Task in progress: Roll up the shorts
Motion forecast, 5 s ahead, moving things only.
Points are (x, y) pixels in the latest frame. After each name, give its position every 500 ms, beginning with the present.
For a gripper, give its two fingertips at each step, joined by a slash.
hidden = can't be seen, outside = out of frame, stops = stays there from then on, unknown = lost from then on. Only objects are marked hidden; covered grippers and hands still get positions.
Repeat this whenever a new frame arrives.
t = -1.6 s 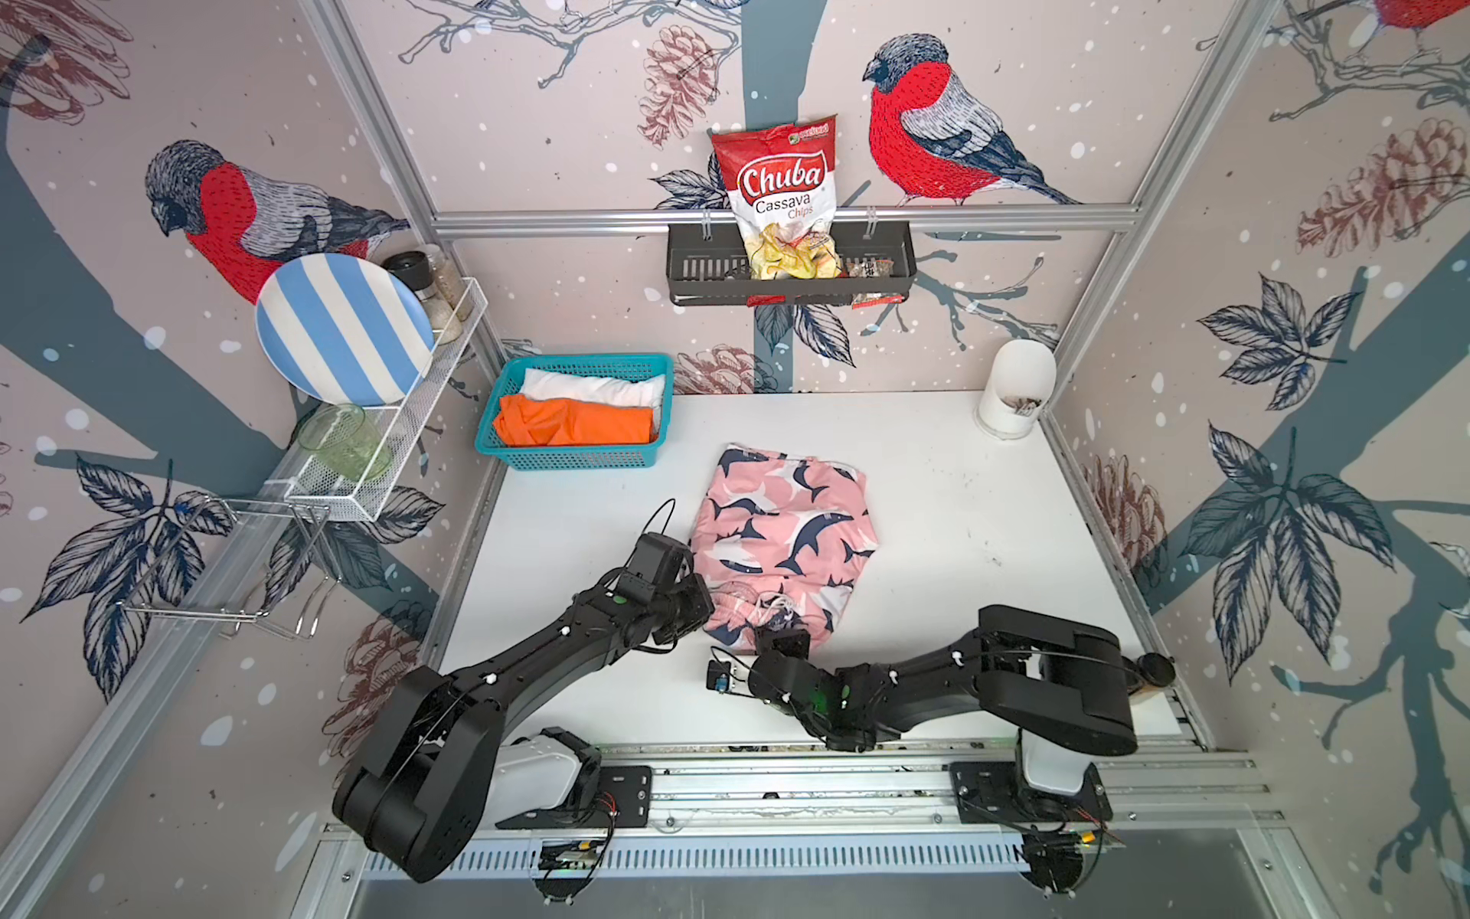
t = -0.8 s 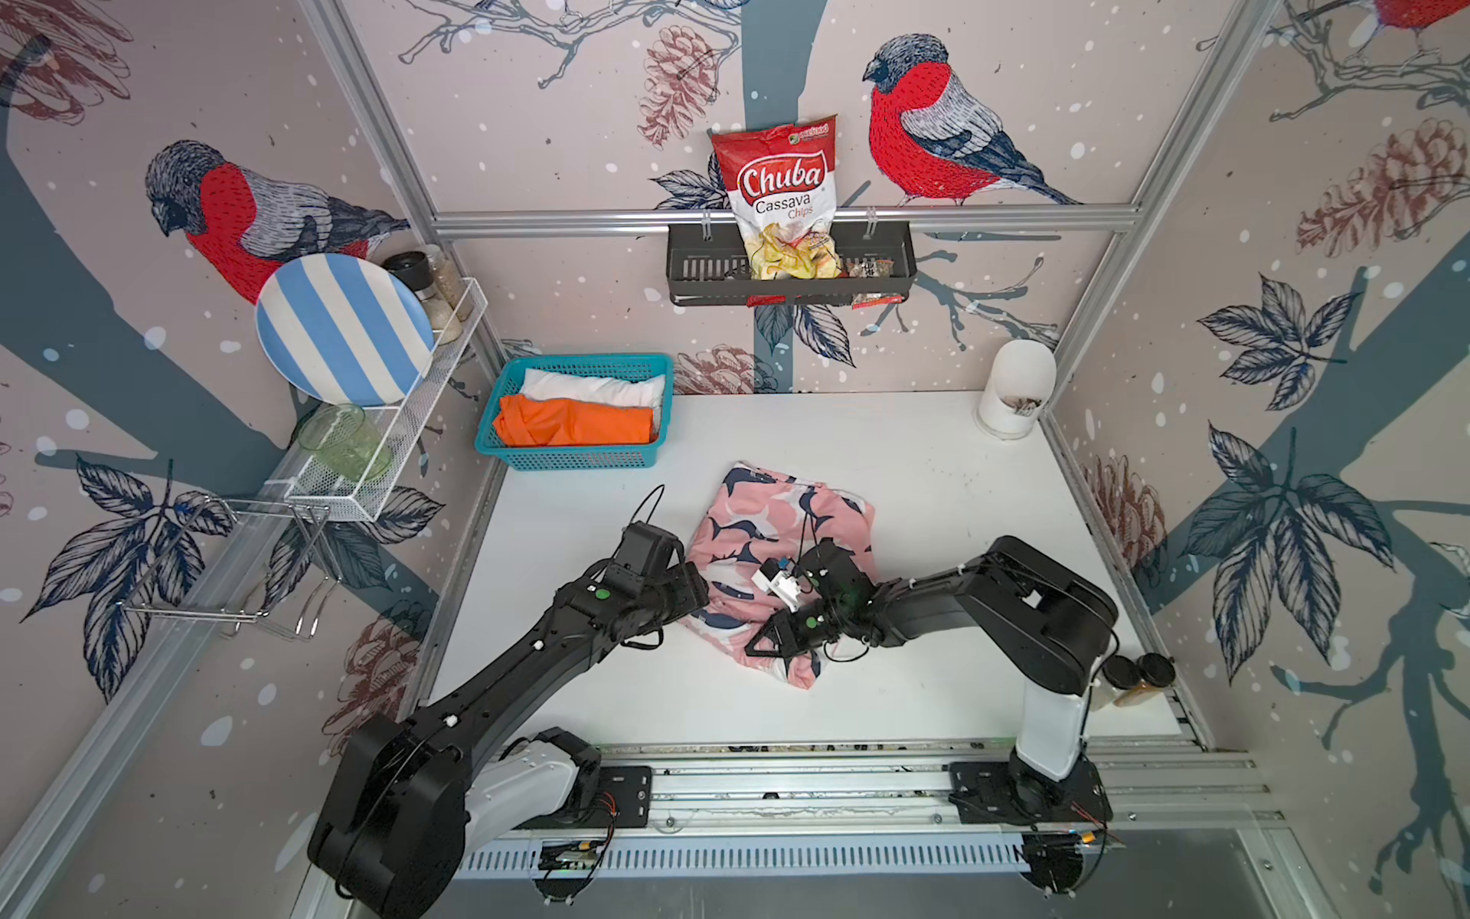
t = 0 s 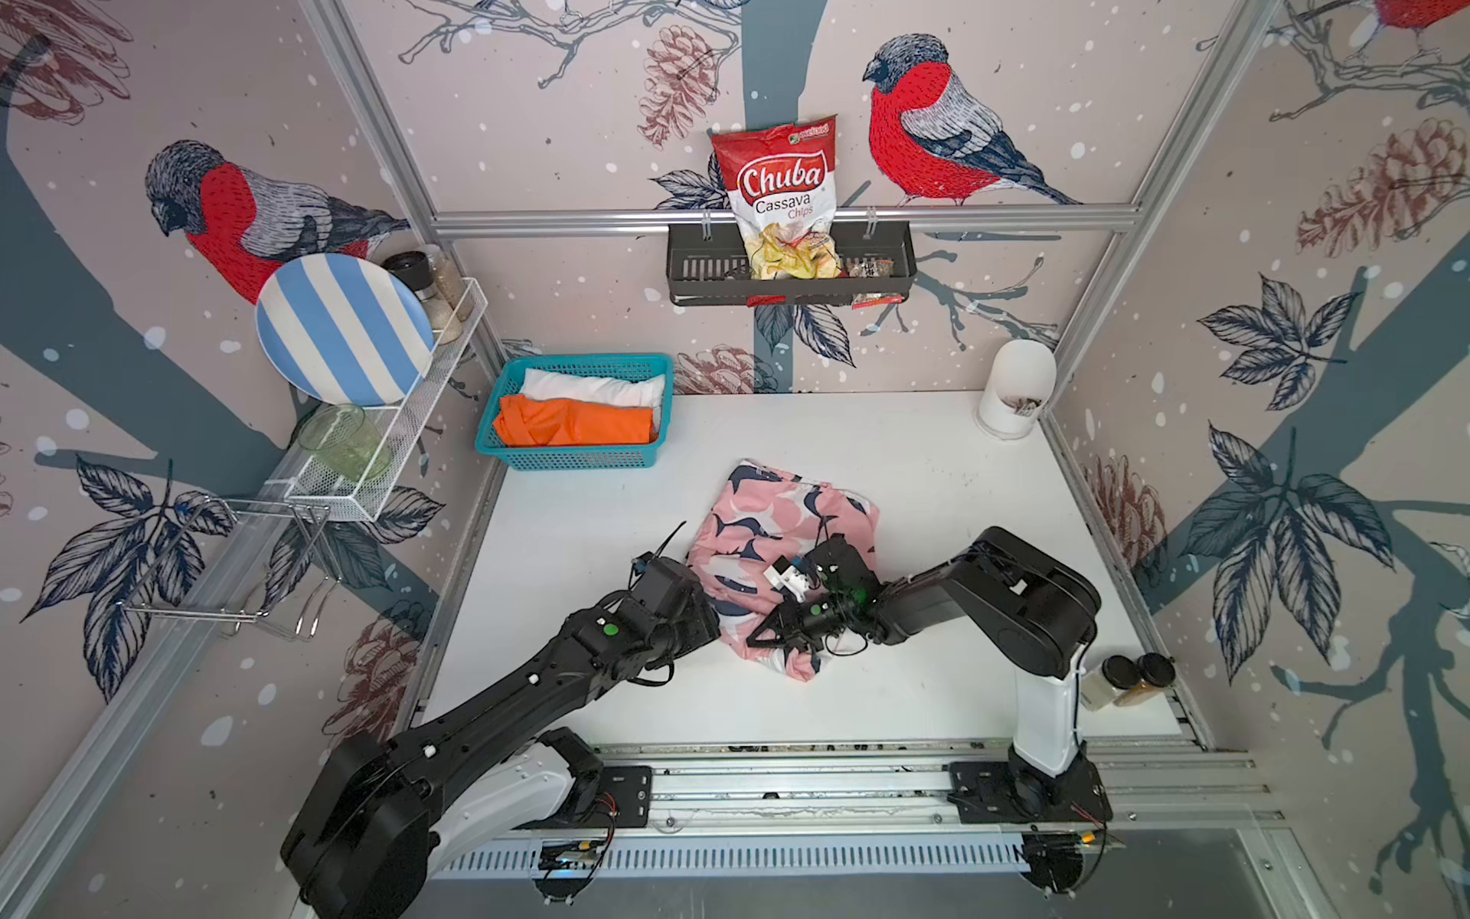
pink shark-print shorts: (781, 558) (782, 557) (793, 550) (811, 539) (810, 534) (801, 550) (791, 565) (796, 558) (805, 544) (798, 548) (781, 641)
robot's left gripper: (682, 635)/(717, 617) (685, 615)/(720, 598) (687, 603)/(719, 592) (699, 593)/(730, 584) (699, 592)/(732, 582) (658, 587)/(699, 574) (682, 622)/(719, 604) (695, 605)/(714, 597) (710, 595)/(712, 594) (698, 592)/(705, 590) (657, 594)/(694, 579)
robot's right gripper: (750, 643)/(752, 644) (754, 644)/(756, 645) (738, 612)/(768, 602) (759, 669)/(772, 615) (777, 622)/(778, 610) (746, 640)/(748, 638) (758, 639)/(759, 639) (769, 630)/(775, 630) (737, 637)/(769, 600) (755, 627)/(755, 626) (723, 656)/(724, 654)

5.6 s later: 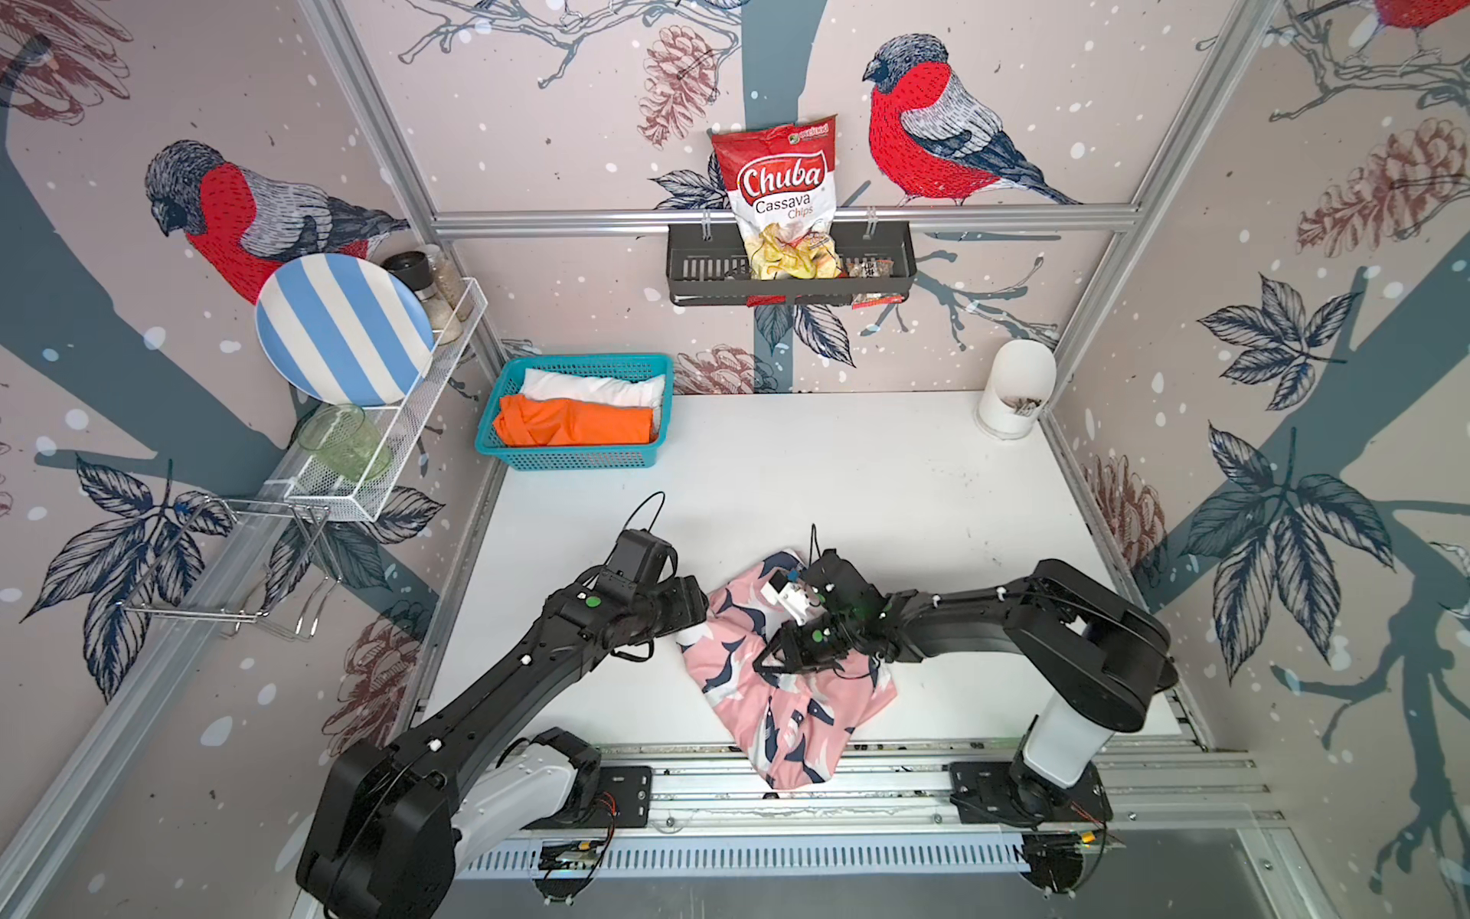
pink shark-print shorts: (786, 669) (799, 591) (810, 610) (814, 629) (811, 630) (803, 630) (802, 628) (802, 613) (797, 593) stops
robot's left gripper: (670, 616)/(707, 602) (693, 640)/(715, 630) (726, 636)/(732, 634) (734, 631)/(738, 629) (694, 599)/(724, 589) (701, 585)/(740, 576) (712, 584)/(724, 582) (718, 581)/(726, 581) (706, 587)/(713, 586) (654, 573)/(689, 563) (676, 597)/(715, 583)
robot's right gripper: (756, 664)/(758, 664) (782, 574)/(785, 574) (749, 618)/(751, 618) (755, 682)/(756, 684) (745, 650)/(747, 651) (765, 657)/(768, 656) (754, 652)/(791, 640) (713, 697)/(767, 660) (794, 677)/(808, 665) (765, 687)/(766, 686) (778, 674)/(780, 674)

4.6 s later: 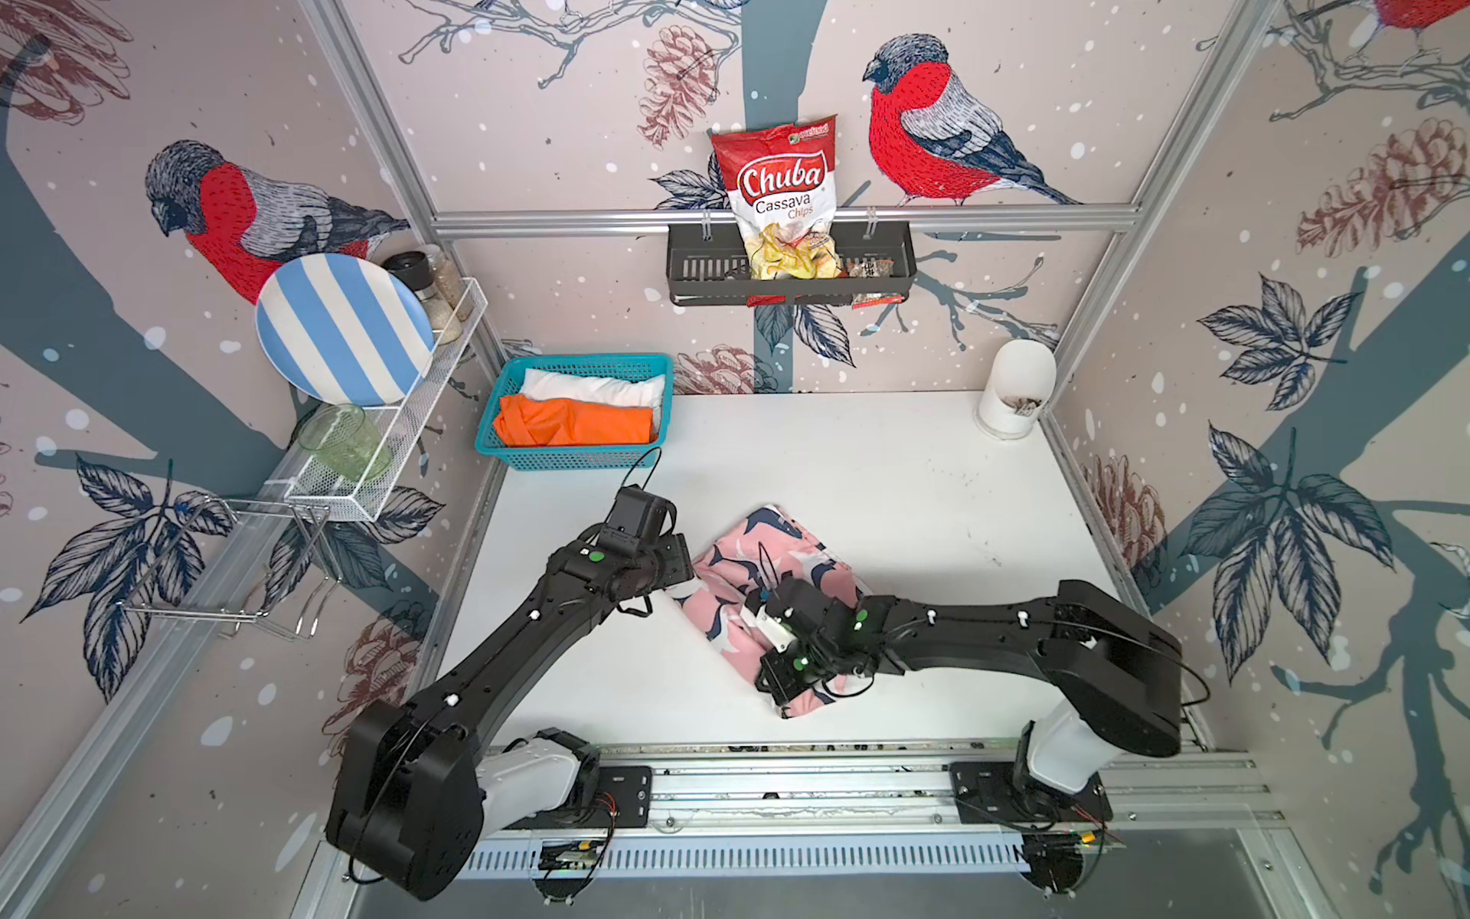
pink shark-print shorts: (776, 607) (794, 596) (805, 590) (808, 588) (800, 601) (788, 620) (797, 611) stops
robot's left gripper: (650, 567)/(686, 557) (688, 595)/(725, 579) (713, 572)/(718, 570) (718, 570)/(723, 568) (713, 567)/(725, 562) (678, 564)/(707, 554) (710, 581)/(722, 578) (718, 579)/(718, 579) (712, 578)/(712, 578) stops
robot's right gripper: (757, 687)/(759, 686) (785, 673)/(786, 674) (772, 629)/(810, 623) (734, 638)/(777, 596) (766, 624)/(772, 616) (749, 655)/(754, 652) (763, 639)/(770, 640) (806, 656)/(825, 651) (803, 632)/(845, 615) (750, 638)/(790, 595) (763, 657)/(772, 646)

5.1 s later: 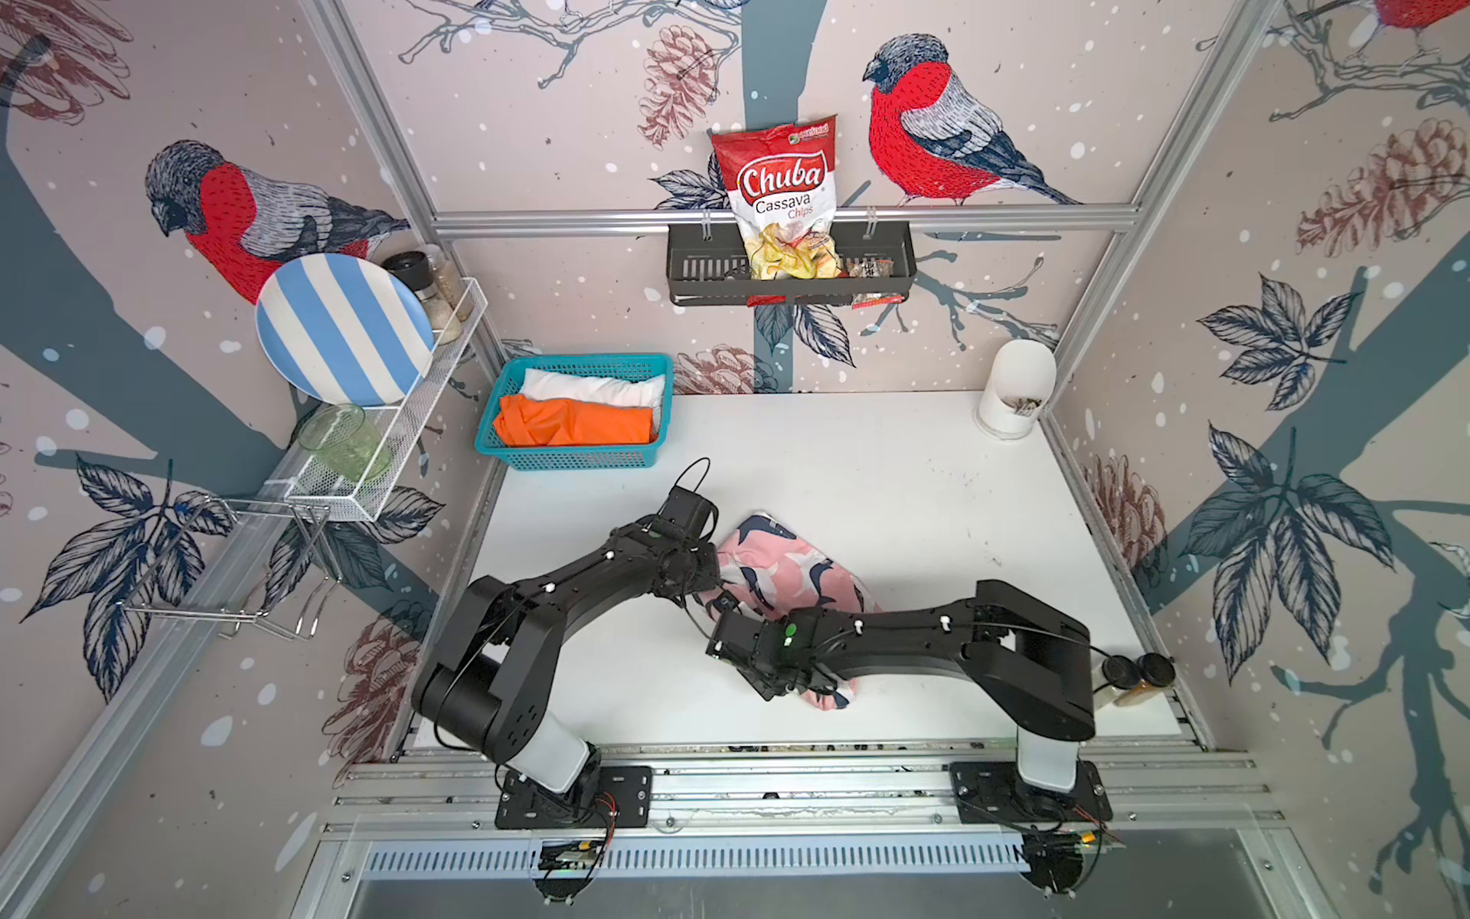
pink shark-print shorts: (790, 604) (788, 627) (797, 620) (790, 613) (783, 607) (783, 609) (782, 623) (780, 633) (782, 631) (782, 618) (781, 610)
robot's left gripper: (694, 578)/(711, 574) (679, 565)/(712, 556) (713, 570)/(734, 565) (712, 574)/(713, 574) (702, 574)/(703, 574) (702, 575)/(702, 574) (694, 572)/(705, 569) (668, 561)/(699, 552) (679, 588)/(714, 576) (696, 584)/(697, 584) (696, 583)/(696, 583)
robot's right gripper: (764, 659)/(771, 651) (761, 666)/(765, 666) (784, 656)/(788, 658) (808, 658)/(820, 661) (820, 627)/(856, 622) (739, 648)/(782, 603) (767, 641)/(782, 625) (741, 662)/(752, 657) (760, 647)/(768, 648) (768, 634)/(801, 617) (756, 642)/(795, 593)

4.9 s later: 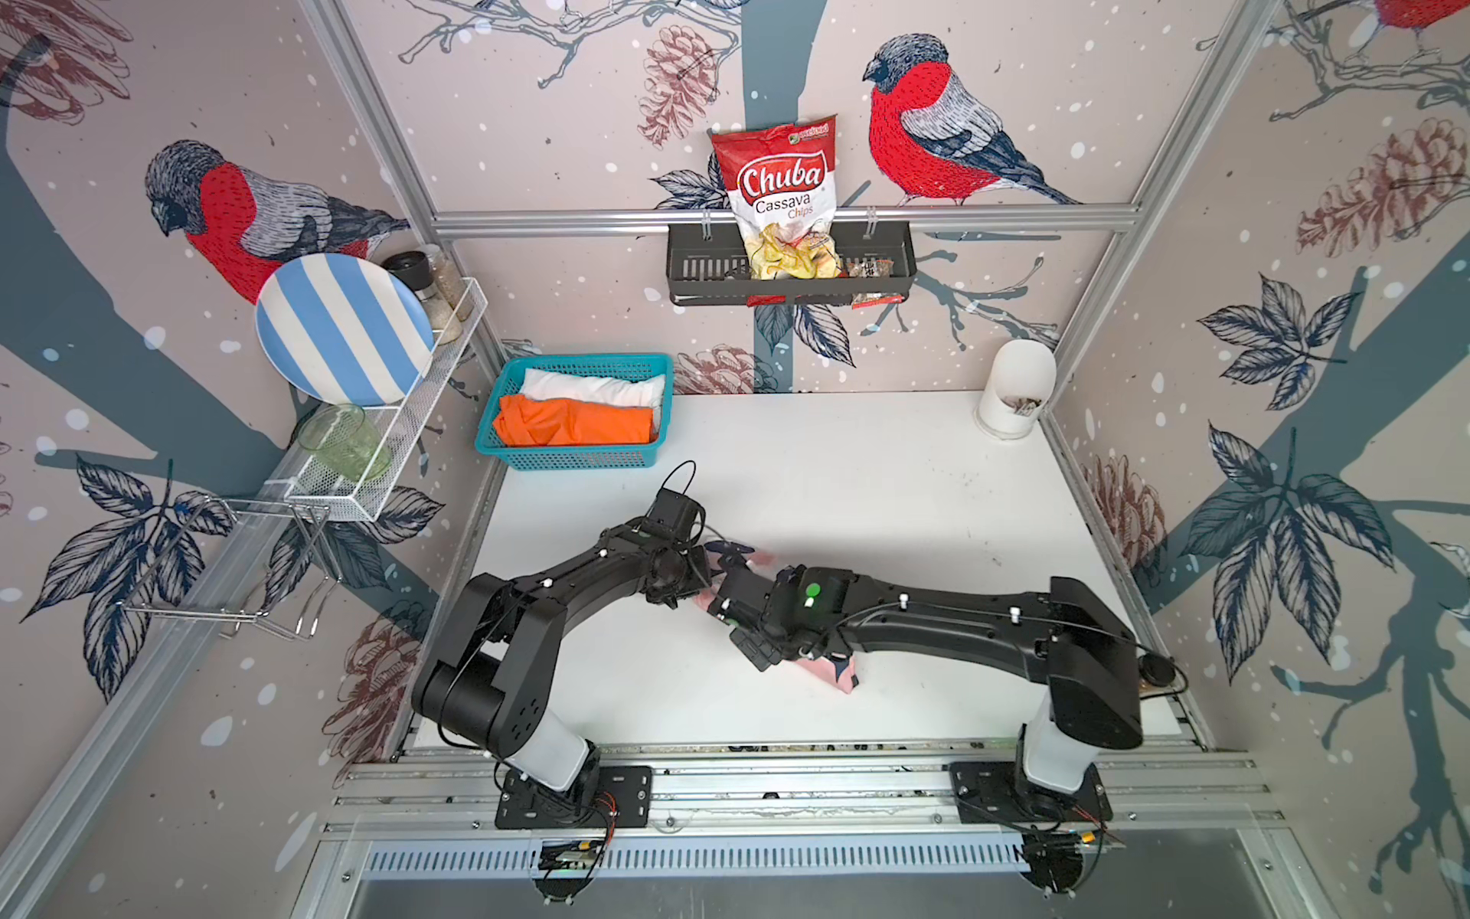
pink shark-print shorts: (781, 611) (781, 607) (783, 611) (786, 615) (789, 612) (787, 605) (780, 607) (772, 590) (765, 554) (720, 475) (647, 371)
robot's left gripper: (695, 583)/(696, 583) (697, 579)/(698, 579) (666, 560)/(701, 551) (683, 560)/(721, 551) (707, 571)/(742, 564) (702, 566)/(735, 559) (705, 573)/(746, 557) (743, 602)/(782, 582) (762, 578)/(770, 574) (699, 449)/(702, 447) (636, 336)/(640, 333)
robot's right gripper: (753, 635)/(797, 589) (778, 646)/(793, 617) (758, 667)/(767, 658) (785, 642)/(793, 645) (790, 628)/(822, 627) (853, 654)/(864, 653) (813, 657)/(823, 662) (794, 646)/(815, 659) (844, 590)/(879, 618) (906, 547)/(948, 581) (900, 545)/(943, 577)

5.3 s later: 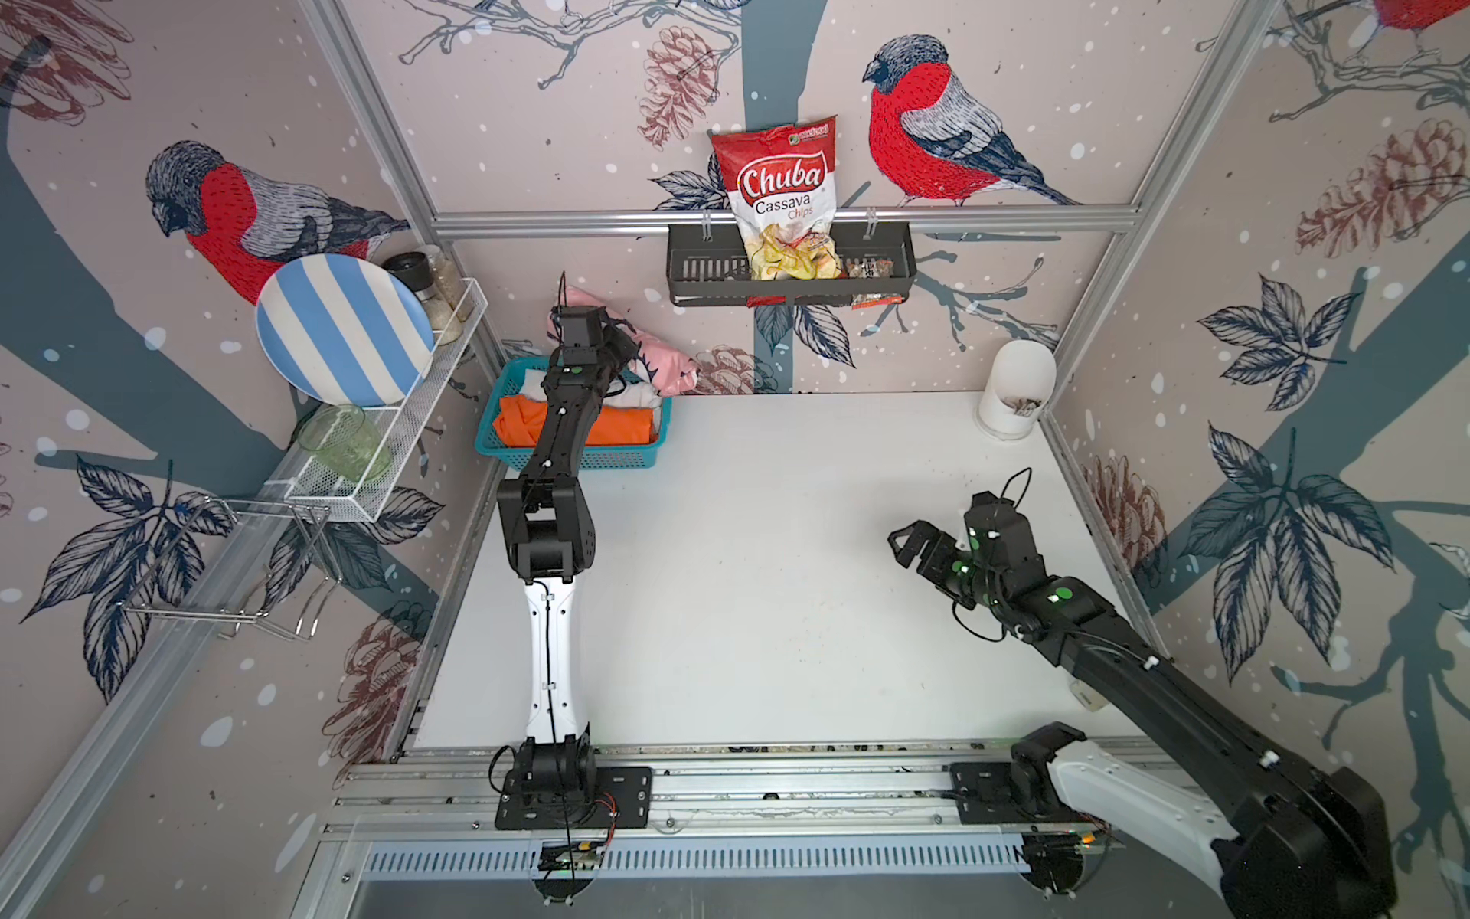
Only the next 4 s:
pink shark-print shorts: (632, 347) (604, 374) (588, 379) stops
robot's left gripper: (625, 341)/(626, 339) (603, 371)/(605, 368) (574, 369)/(576, 365) (573, 398)/(585, 370) (590, 427)/(617, 397) (551, 560)/(599, 531) (539, 535)/(589, 516) (565, 514)/(616, 506) (573, 519)/(626, 515)
robot's right gripper: (890, 536)/(934, 566) (886, 544)/(931, 570) (888, 544)/(933, 568) (893, 534)/(938, 559) (928, 489)/(977, 512) (977, 513)/(1035, 530) (985, 523)/(1043, 539) (974, 510)/(1032, 521) (976, 508)/(1033, 519)

